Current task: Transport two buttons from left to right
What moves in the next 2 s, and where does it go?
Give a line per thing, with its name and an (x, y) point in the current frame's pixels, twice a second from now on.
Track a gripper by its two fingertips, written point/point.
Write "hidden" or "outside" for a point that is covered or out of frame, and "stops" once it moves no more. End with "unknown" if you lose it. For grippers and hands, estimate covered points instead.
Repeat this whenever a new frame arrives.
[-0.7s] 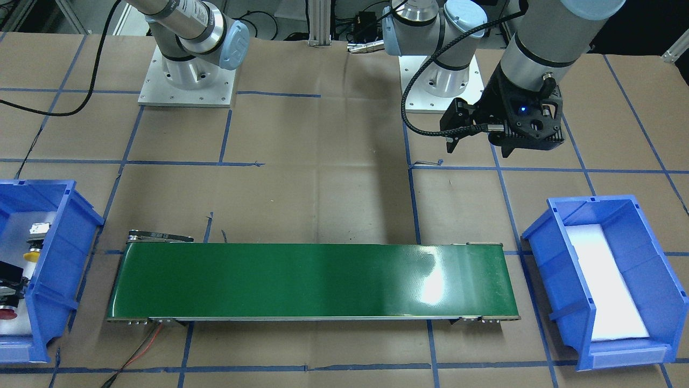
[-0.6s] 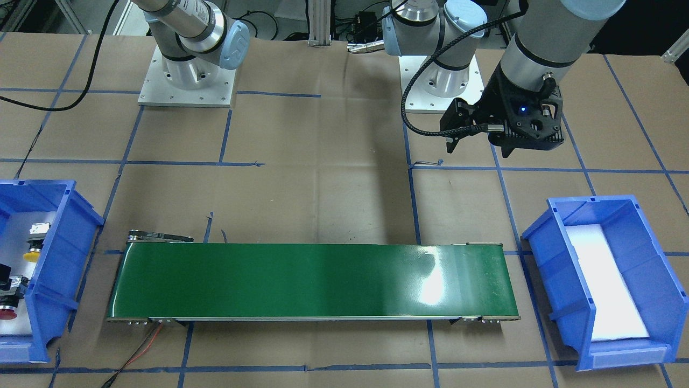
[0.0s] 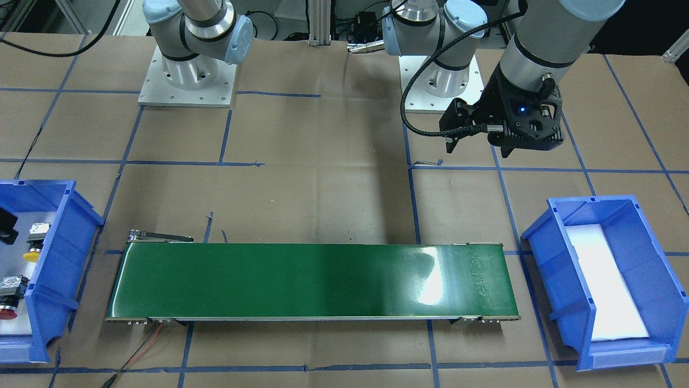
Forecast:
robot's right gripper: (15, 240)/outside (135, 163)/(76, 154) (189, 142)/(135, 136) stops

